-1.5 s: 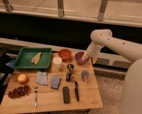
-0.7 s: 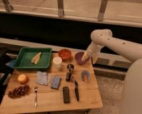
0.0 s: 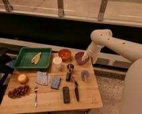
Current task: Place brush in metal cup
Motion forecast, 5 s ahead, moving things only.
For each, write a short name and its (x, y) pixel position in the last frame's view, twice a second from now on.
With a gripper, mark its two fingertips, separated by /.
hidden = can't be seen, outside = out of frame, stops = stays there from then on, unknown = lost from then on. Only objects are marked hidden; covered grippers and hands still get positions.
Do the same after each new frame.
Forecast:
robot's right gripper: (83, 59)/(95, 63) (83, 59)/(95, 63) (83, 59)/(95, 62) (75, 60)/(88, 59) (73, 65)/(85, 64) (73, 69)/(85, 68) (70, 69)/(82, 67) (67, 73)/(79, 70) (68, 76)/(79, 73) (67, 77)/(79, 74) (67, 79)/(78, 76)

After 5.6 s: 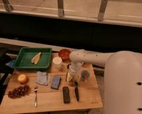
black-handled brush: (74, 86) (74, 86) (72, 86) (71, 84) (73, 81) (74, 77) (74, 73) (74, 71) (73, 72) stops
robot's right gripper: (68, 81)/(79, 80) (68, 83)/(79, 81) (72, 83)/(75, 82) (74, 81)/(75, 81) (76, 79)/(77, 79) (79, 75)/(79, 75) (77, 70)/(77, 70) (76, 70)/(77, 69) (72, 71)/(81, 69) (69, 70)/(82, 67) (71, 68)/(84, 65)

